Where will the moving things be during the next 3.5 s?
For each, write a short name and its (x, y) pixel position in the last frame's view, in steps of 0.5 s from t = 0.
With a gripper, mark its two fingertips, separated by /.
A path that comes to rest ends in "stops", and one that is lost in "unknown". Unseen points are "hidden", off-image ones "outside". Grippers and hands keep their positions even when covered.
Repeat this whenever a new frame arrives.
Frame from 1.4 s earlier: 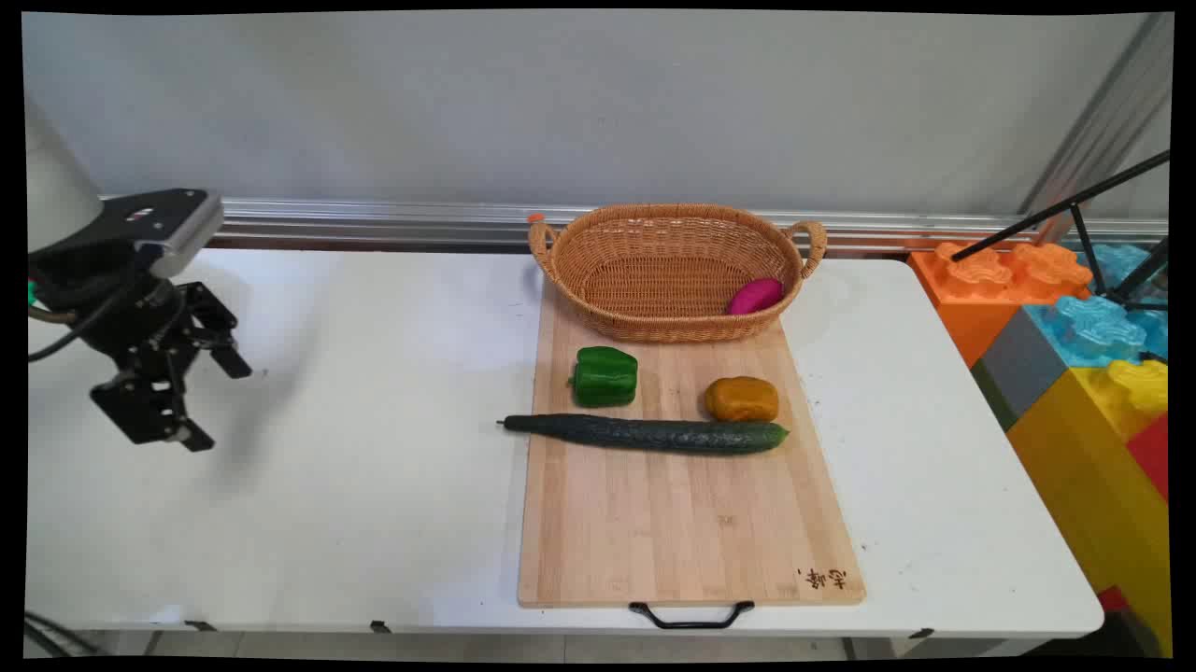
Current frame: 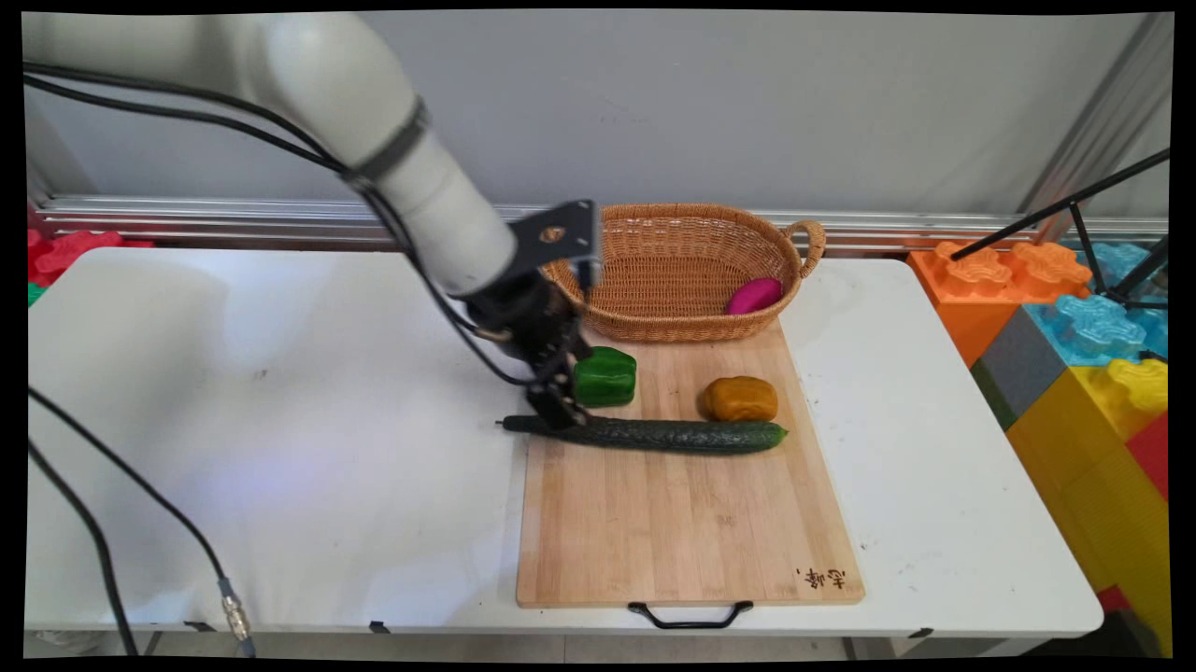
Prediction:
dark green cucumber: (647, 435) (647, 435) (647, 435) (652, 426) (677, 381) (703, 337) (718, 288) (707, 229)
black robot gripper: (577, 424)/(591, 355) (610, 437)/(618, 377) (643, 450)/(645, 400) (674, 452)/(672, 410) (700, 404)/(695, 368) (725, 356)/(719, 326) (740, 305)/(732, 280) (726, 246)/(717, 223)

